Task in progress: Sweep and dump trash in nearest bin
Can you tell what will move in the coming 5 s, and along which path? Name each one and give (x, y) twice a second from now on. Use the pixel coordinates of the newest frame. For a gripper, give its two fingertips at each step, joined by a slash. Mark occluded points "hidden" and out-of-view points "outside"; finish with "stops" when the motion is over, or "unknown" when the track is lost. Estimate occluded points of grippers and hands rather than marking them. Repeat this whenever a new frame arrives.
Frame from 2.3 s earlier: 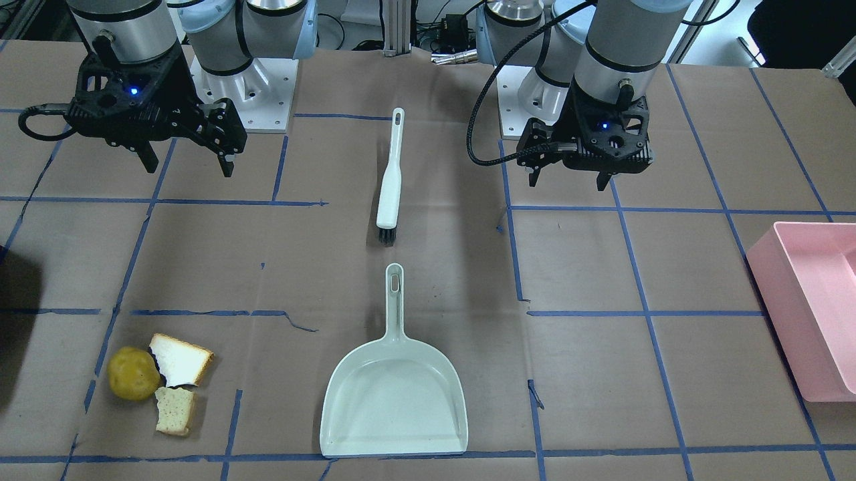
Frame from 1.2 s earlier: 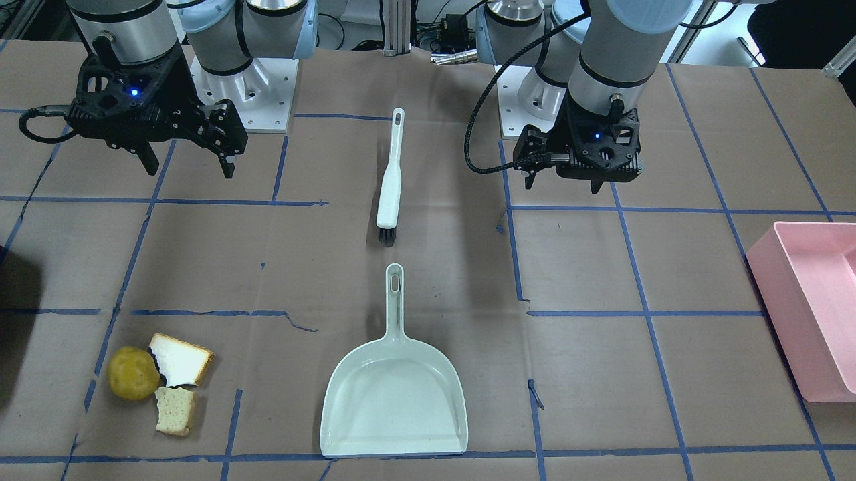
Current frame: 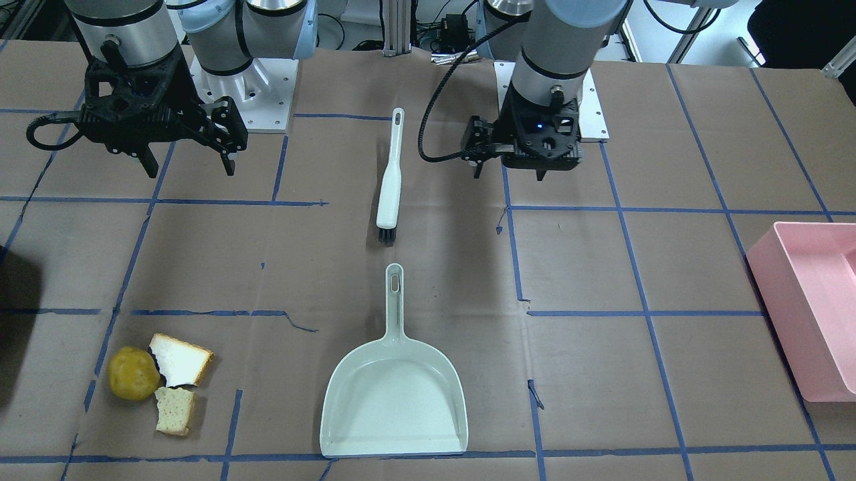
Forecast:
robot's left gripper: (537, 178)/(480, 176) (469, 159)/(418, 160) (437, 146)/(390, 144) (418, 150)/(374, 146) (414, 153)/(372, 150) (414, 150)/(373, 147) (414, 150)/(376, 148) (410, 150)/(379, 148) (410, 149)/(380, 147) (405, 149)/(382, 147) (402, 147)/(390, 146)
robot's right gripper: (230, 174)/(160, 176) (230, 175)/(160, 176) (227, 178)/(156, 178) (225, 187)/(155, 188) stops

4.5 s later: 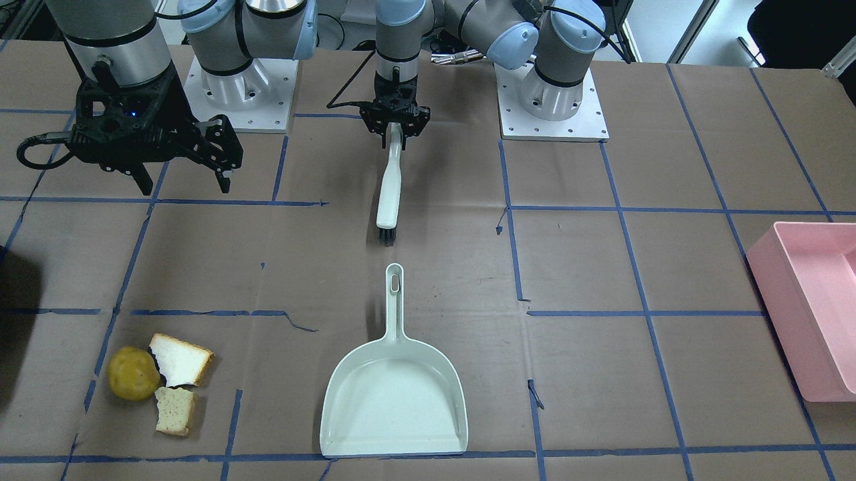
white hand brush: (391, 180) (395, 176) (404, 175) (424, 180) (443, 186) (465, 193) (487, 201) (506, 209) stops
robot's left gripper: (404, 149)/(384, 147) (402, 147)/(390, 146) (420, 138)/(408, 138) (435, 135)/(422, 135) (444, 142)/(430, 142) (457, 148)/(442, 149) (495, 153)/(480, 154) (507, 157)/(493, 157) stops
robot's right gripper: (225, 191)/(154, 192) (225, 192)/(154, 193) (225, 191)/(154, 193) (226, 191)/(155, 192) (226, 192)/(155, 193) (236, 206)/(166, 207) (278, 221)/(213, 225) (332, 244)/(268, 249) (395, 267)/(337, 270) (428, 287)/(375, 290) (418, 297)/(367, 300)

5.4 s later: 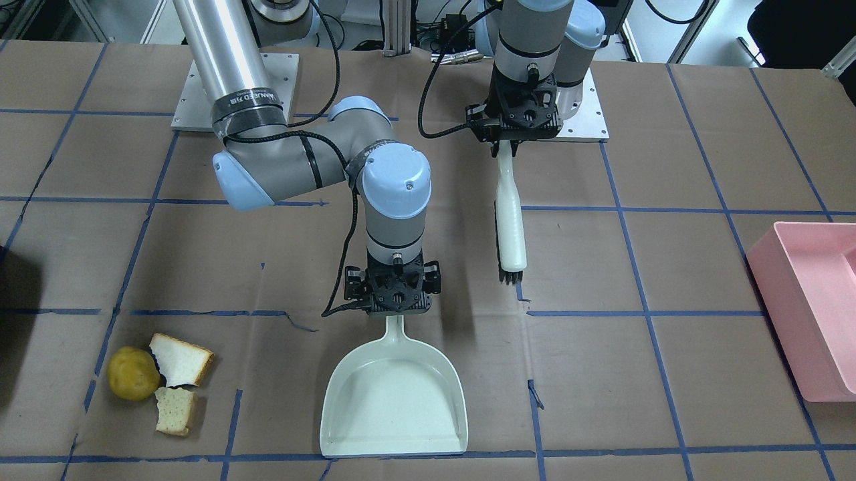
white hand brush: (508, 206) (512, 202) (516, 198) (516, 196) (513, 196) (510, 196) (507, 197) (504, 198) (499, 200) (458, 223) (416, 247)
pale green dustpan: (393, 382) (393, 382) (393, 382) (390, 380) (384, 377) (377, 374) (336, 355) (285, 332) (234, 310) (149, 290) (64, 271)
robot's left gripper: (510, 154)/(495, 154) (516, 149)/(501, 150) (517, 146)/(503, 147) (518, 146)/(503, 147) (516, 147)/(501, 148) (512, 147)/(498, 147) (507, 146)/(493, 146) (505, 146)/(491, 146) (501, 148)/(487, 148) (482, 155)/(468, 154) (445, 183)/(431, 180)
robot's right gripper: (416, 304)/(366, 307) (417, 307)/(367, 309) (415, 308)/(369, 310) (405, 310)/(378, 312) (397, 309)/(379, 310) (390, 296)/(371, 297) (361, 285)/(341, 286) (301, 267)/(280, 274) (200, 230)/(178, 240) (55, 209)/(34, 224) outside

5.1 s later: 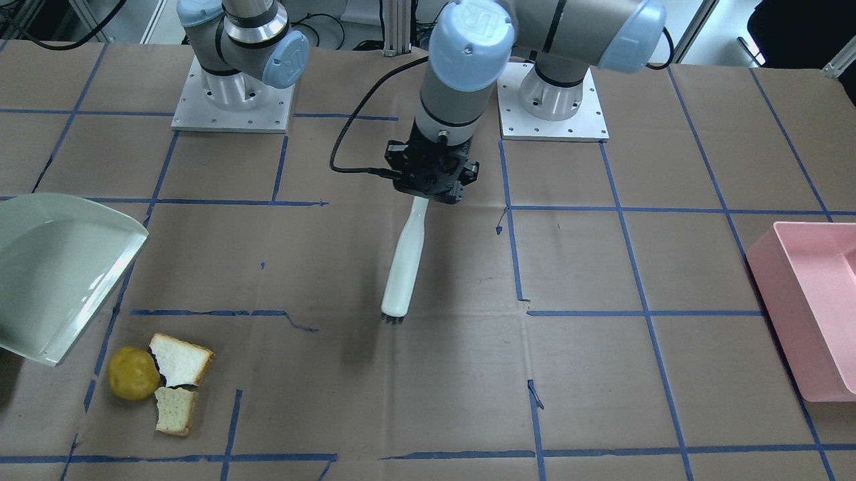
white hand brush: (408, 251) (352, 291) (296, 331) (257, 346) (235, 335) (219, 325) (204, 318) (167, 313) (128, 309) (138, 320) (166, 337)
pale green dustpan: (48, 267) (30, 295) (13, 323) (11, 348) (26, 368) (39, 371) (50, 373) stops
yellow-brown potato: (132, 374) (132, 374) (132, 374) (132, 374) (132, 374) (129, 375) (126, 375) (94, 388) (61, 401) (54, 406) (56, 409)
large white bread slice: (181, 359) (181, 359) (181, 359) (181, 359) (181, 359) (173, 360) (165, 361) (126, 353) (85, 344) stops
small bread piece: (175, 410) (175, 410) (175, 410) (175, 410) (175, 410) (172, 410) (169, 410) (161, 411) (152, 413) stops
robot's left gripper: (434, 191)/(419, 188) (360, 234)/(345, 230) (307, 274)/(292, 272) (278, 297)/(262, 296) (258, 289)/(244, 288) (248, 278)/(234, 277) (229, 271)/(215, 269) (193, 266)/(178, 263) (153, 253)/(137, 250) (159, 256)/(142, 252) (198, 286)/(183, 285)

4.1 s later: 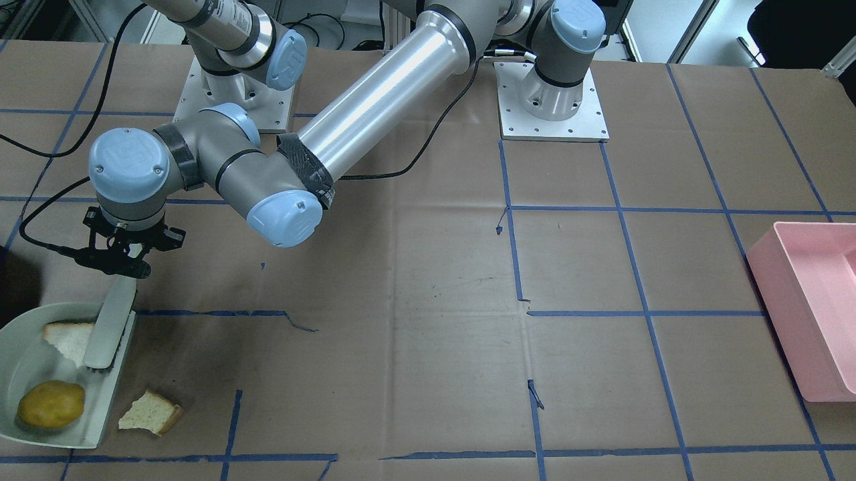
white hand brush: (118, 307) (146, 324) (173, 341) (201, 358) (204, 358) (199, 354) (163, 344) (117, 332) (104, 320) (112, 292) (172, 265)
large white bread slice: (75, 342) (80, 342) (85, 343) (89, 343) (90, 343) (93, 343) (94, 343) (95, 344) (97, 345) (100, 344) (105, 343)
small bread piece: (150, 413) (149, 413) (149, 413) (148, 413) (148, 413) (144, 413) (119, 404) (88, 392) (83, 387) (83, 384) (88, 383)
robot's left gripper: (148, 250)/(132, 246) (169, 263)/(153, 260) (209, 293)/(194, 292) (231, 307)/(216, 305) (236, 309)/(222, 306) (225, 304)/(211, 302) (185, 291)/(170, 287) (157, 275)/(142, 270) (146, 259)/(131, 253) (143, 221)/(126, 216) (187, 212)/(171, 208)

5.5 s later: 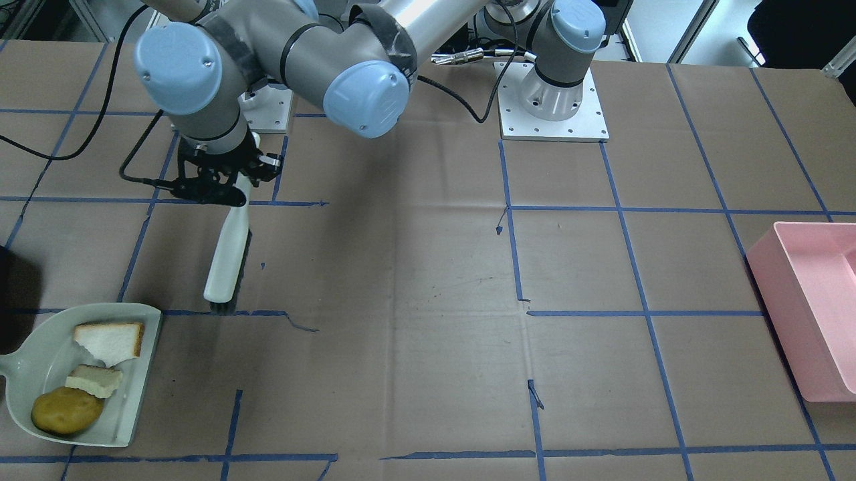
white hand brush: (233, 238) (312, 209) (368, 189) (381, 188) (395, 186) stops
pale green dustpan: (71, 373) (79, 372) (84, 368) (85, 357) (85, 346) (68, 315) (38, 270) (9, 225) hidden hidden hidden
yellow-brown potato: (66, 410) (75, 411) (82, 408) (82, 398) (83, 389) hidden hidden hidden hidden hidden hidden
large white bread slice: (110, 341) (118, 341) (124, 337) (127, 326) (130, 314) (104, 286) (58, 246) (13, 207) hidden hidden hidden
small bread piece: (94, 381) (103, 381) (109, 377) (110, 366) (112, 356) hidden hidden hidden hidden hidden hidden
robot's left gripper: (266, 179)/(250, 177) (340, 148)/(326, 147) (386, 137)/(374, 136) (406, 140)/(394, 140) (407, 148)/(395, 148) (408, 149)/(397, 149) (406, 150)/(395, 151) stops
robot's right gripper: outside outside outside (1, 357)/outside outside outside outside outside outside outside outside

